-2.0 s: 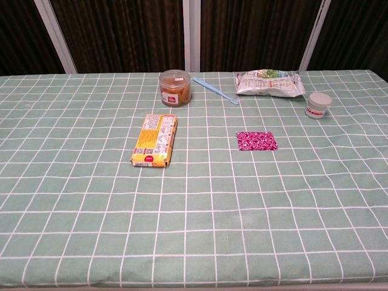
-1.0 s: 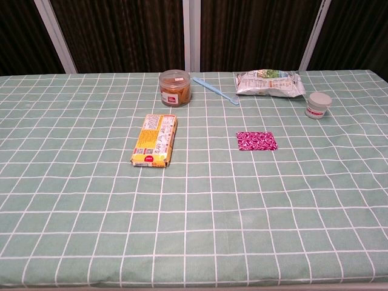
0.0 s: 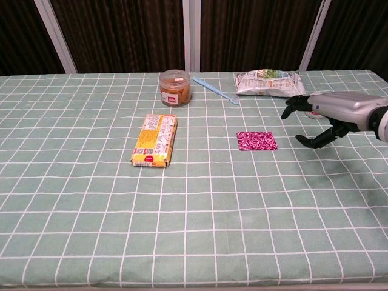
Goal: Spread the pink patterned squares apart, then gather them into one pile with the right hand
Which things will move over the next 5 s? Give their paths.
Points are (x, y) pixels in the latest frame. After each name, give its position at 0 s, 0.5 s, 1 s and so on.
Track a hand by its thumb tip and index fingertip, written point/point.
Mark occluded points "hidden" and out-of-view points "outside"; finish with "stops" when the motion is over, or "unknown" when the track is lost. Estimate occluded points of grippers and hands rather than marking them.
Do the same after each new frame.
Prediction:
pink patterned square: (256, 141) (256, 141) (259, 147) (265, 163) (266, 166) (269, 172) (270, 175) stops
pink patterned square: (256, 141) (256, 141) (257, 143) (259, 146) (259, 146) (259, 146) (259, 146) (262, 146) (304, 145) (314, 145) (314, 145)
right robot hand: (296, 136)/(283, 118) (270, 144)/(259, 127) (267, 156)/(256, 141) (278, 177)/(263, 162) (283, 177)/(268, 161) (276, 179)/(262, 163) (272, 159)/(260, 142) (264, 161)/(254, 147) (305, 161)/(294, 146) (298, 138)/(292, 119) (273, 149)/(259, 122)

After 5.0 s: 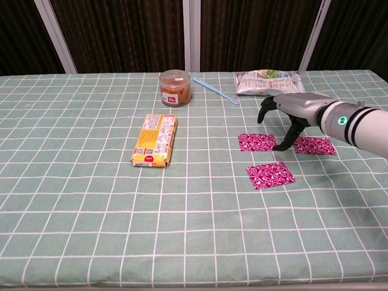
pink patterned square: (314, 145) (314, 145) (314, 145) (314, 145) (314, 145) hidden hidden (314, 145) (314, 146) (306, 145) (277, 151)
pink patterned square: (258, 142) (258, 142) (259, 143) (264, 145) (272, 163) (267, 173) stops
right robot hand: (273, 149)/(259, 122) (263, 155)/(251, 131) (261, 153)/(253, 133) (268, 155)/(257, 134) (278, 175)/(263, 151) (275, 184)/(257, 161) (282, 177)/(265, 153) (299, 158)/(287, 132) (311, 157)/(305, 135) (304, 156)/(300, 136) (279, 161)/(270, 141)

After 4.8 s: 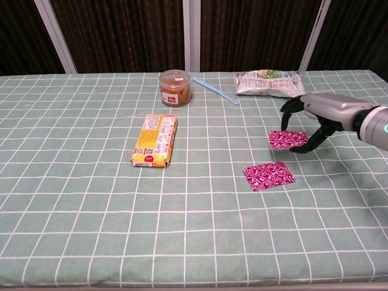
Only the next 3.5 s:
pink patterned square: (289, 140) (260, 168) (264, 171) stops
right robot hand: (290, 149)/(283, 130) (263, 178)/(251, 158) (267, 183)/(252, 161) (275, 182)/(261, 159) (261, 173)/(253, 156) (269, 177)/(262, 160) (303, 146)/(295, 126) outside

